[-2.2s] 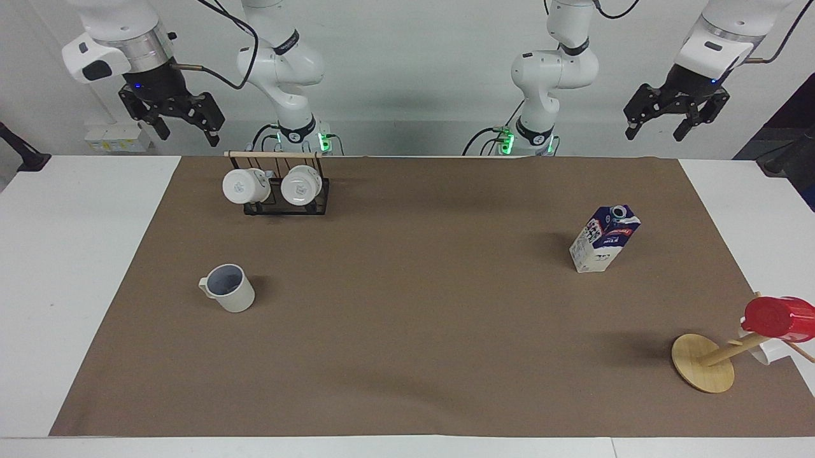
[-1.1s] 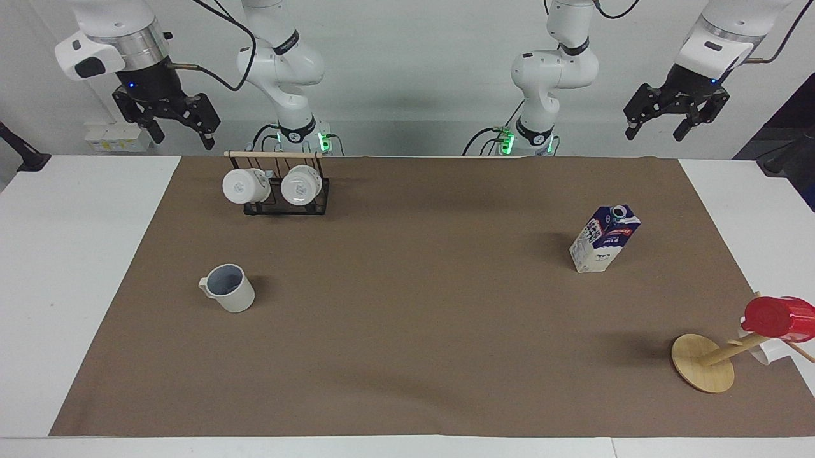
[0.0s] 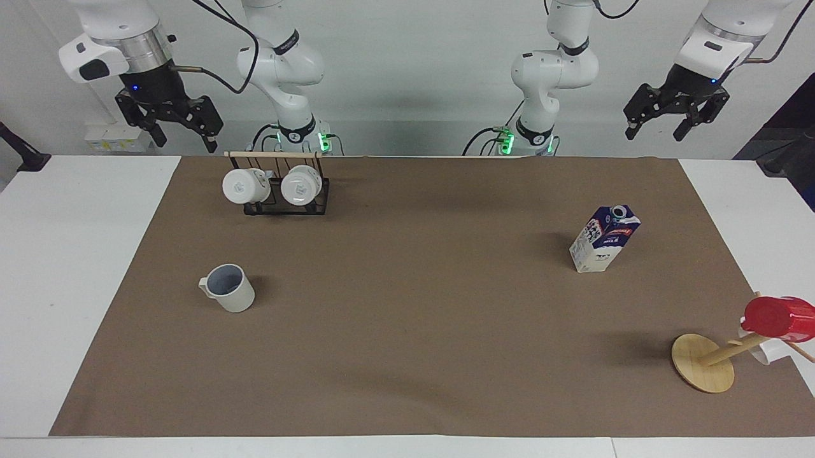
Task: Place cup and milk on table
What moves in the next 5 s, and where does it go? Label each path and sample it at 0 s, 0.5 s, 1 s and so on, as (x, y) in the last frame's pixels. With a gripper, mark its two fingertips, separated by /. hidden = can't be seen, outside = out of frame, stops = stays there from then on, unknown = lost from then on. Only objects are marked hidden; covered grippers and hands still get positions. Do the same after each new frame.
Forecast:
white mug with dark interior: (228, 288) (228, 288) (228, 288) (228, 288) (228, 288) (228, 288) (228, 288) (228, 288) (231, 288) (238, 290) (292, 277)
robot's left gripper: (632, 137)/(677, 137) (633, 137)/(678, 137) (641, 137)/(685, 137) (638, 137)/(682, 137) (623, 154)/(665, 154) (605, 190)/(644, 190) (598, 215)/(635, 214) (596, 219)/(631, 218) (604, 223)/(629, 222) stops
robot's right gripper: (164, 144)/(211, 149) (163, 145)/(211, 150) (168, 177)/(215, 182) (190, 243)/(233, 248) (205, 265)/(246, 268) (220, 277)/(258, 280) (224, 279)/(261, 282) (230, 284)/(258, 284) (243, 285)/(245, 285) (250, 285)/(251, 285) (312, 272)/(313, 272)

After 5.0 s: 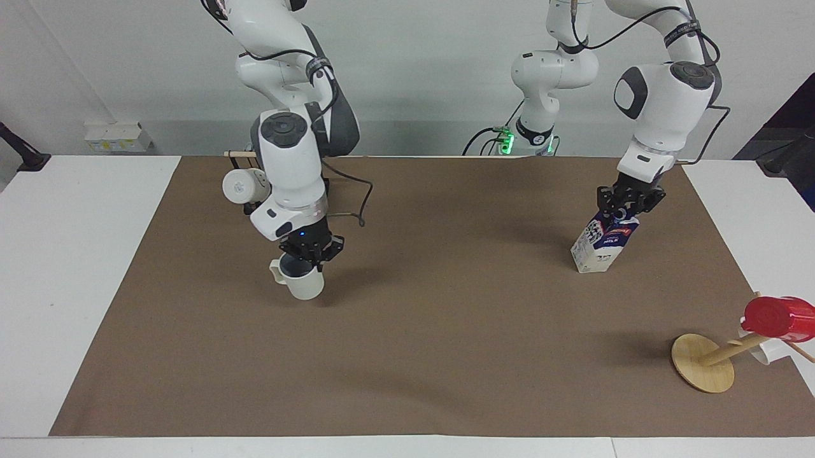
white mug with dark interior: (298, 276) (365, 248) (403, 234) (428, 235) (444, 237) stops
blue and white milk carton: (604, 239) (607, 239) (619, 215) (613, 212) (608, 210) (600, 209) (572, 208) (523, 206) (508, 221) (503, 223) (497, 228)
robot's left gripper: (608, 224)/(626, 223) (612, 224)/(628, 223) (626, 197)/(643, 196) (618, 188)/(635, 187) (617, 188)/(634, 187) (610, 188)/(627, 187) (587, 187)/(604, 186) (524, 186)/(541, 186) (507, 206)/(523, 205) (501, 206)/(516, 204) (496, 215)/(511, 213)
robot's right gripper: (318, 269)/(319, 270) (381, 243)/(383, 243) (421, 228)/(422, 228) (454, 230)/(456, 230) (462, 231)/(464, 231) (453, 232)/(469, 232) (415, 220)/(454, 222) (296, 211)/(338, 217) (211, 182)/(256, 189) (192, 155)/(240, 161) (192, 153)/(240, 158)

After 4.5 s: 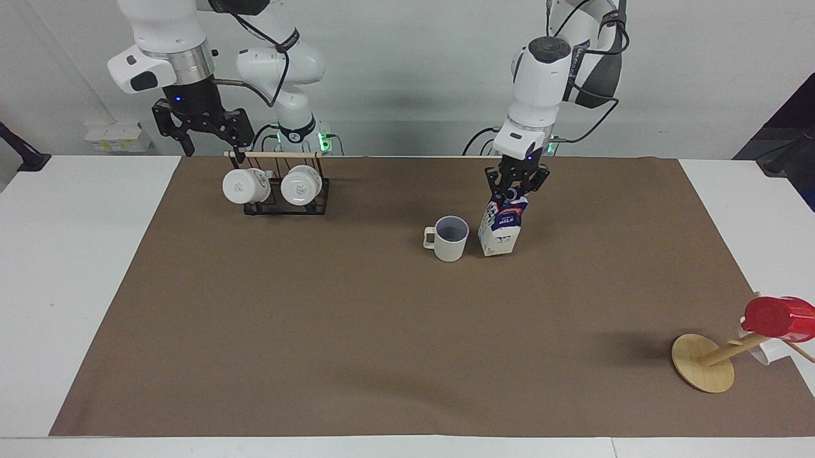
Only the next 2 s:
robot's left gripper: (501, 206)/(516, 205) (495, 215)/(511, 214) (491, 216)/(516, 214) (502, 185)/(540, 181) (568, 158)/(612, 156)

